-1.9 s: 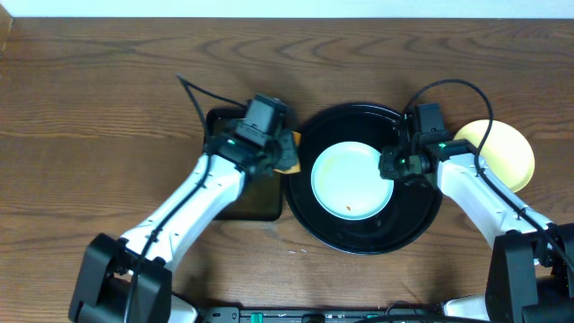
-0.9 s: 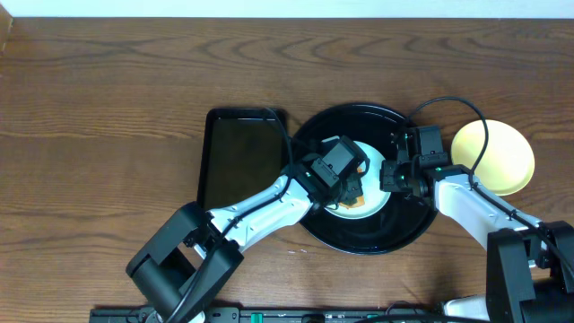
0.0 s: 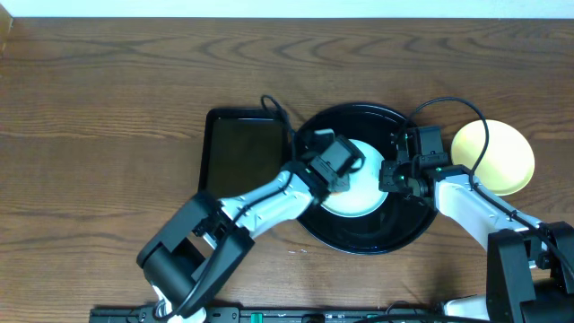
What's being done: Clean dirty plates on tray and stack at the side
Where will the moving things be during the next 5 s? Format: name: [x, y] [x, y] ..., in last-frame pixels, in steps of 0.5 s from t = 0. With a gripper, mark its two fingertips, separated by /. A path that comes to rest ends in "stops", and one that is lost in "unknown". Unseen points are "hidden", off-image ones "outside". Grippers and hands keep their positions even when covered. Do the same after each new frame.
orange and green sponge: [339, 174] hidden hidden [252, 147] [251, 155] [250, 162] [249, 163] [253, 167] stops
pale mint plate: [351, 178] [349, 178] [344, 166] [355, 153] [370, 144] [384, 135] [396, 135] [446, 140] [474, 140] [502, 140] [503, 145]
robot's left gripper: [331, 174]/[333, 174] [317, 155]/[319, 155] [265, 146]/[267, 145] [244, 139]/[245, 139] [246, 148]/[248, 148] [247, 159]/[248, 159] [246, 160]/[248, 159] [254, 165]/[255, 165] [268, 158]/[269, 158] [249, 162]/[250, 162] [258, 163]/[259, 163]
robot's right gripper: [386, 175]/[386, 175] [385, 174]/[385, 174] [382, 150]/[382, 150] [395, 133]/[395, 133] [402, 127]/[402, 127] [416, 118]/[416, 118] [435, 123]/[435, 123] [491, 149]/[491, 149] [540, 169]/[540, 169] [543, 167]/[543, 167] [539, 168]/[539, 168]

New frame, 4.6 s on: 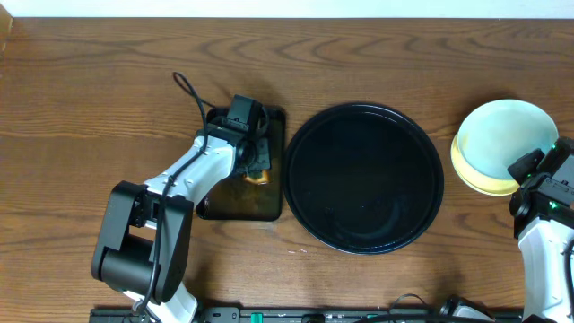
pale mint plate: [508, 140] [502, 146] [496, 152] [492, 155] stops
robot's left gripper: [256, 162]/[258, 162] [255, 163]/[260, 163] [245, 163]/[247, 163] [247, 159]/[269, 160] [226, 138]/[259, 138] [188, 200]/[224, 192] [186, 196]/[224, 189] [177, 204]/[215, 197] stops
robot's right gripper: [544, 166]/[544, 166] [538, 167]/[538, 167] [526, 161]/[535, 171] [486, 147]/[498, 155] [425, 156]/[452, 159] [417, 182]/[461, 184] [426, 194]/[475, 194] [427, 198]/[477, 197] [429, 199]/[479, 198] [424, 182]/[479, 171] [416, 186]/[465, 183]

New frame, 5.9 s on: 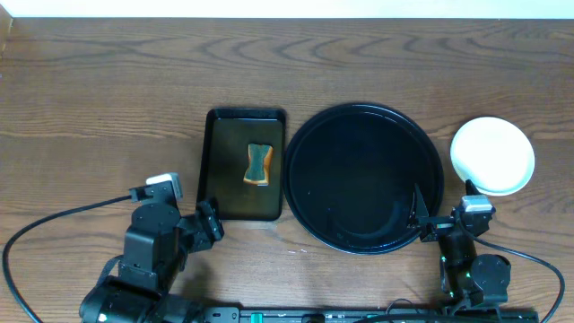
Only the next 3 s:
robot's left gripper: [177, 206]/[216, 199] [168, 193]/[206, 188] [153, 182]/[192, 178] [158, 185]/[197, 182] stops

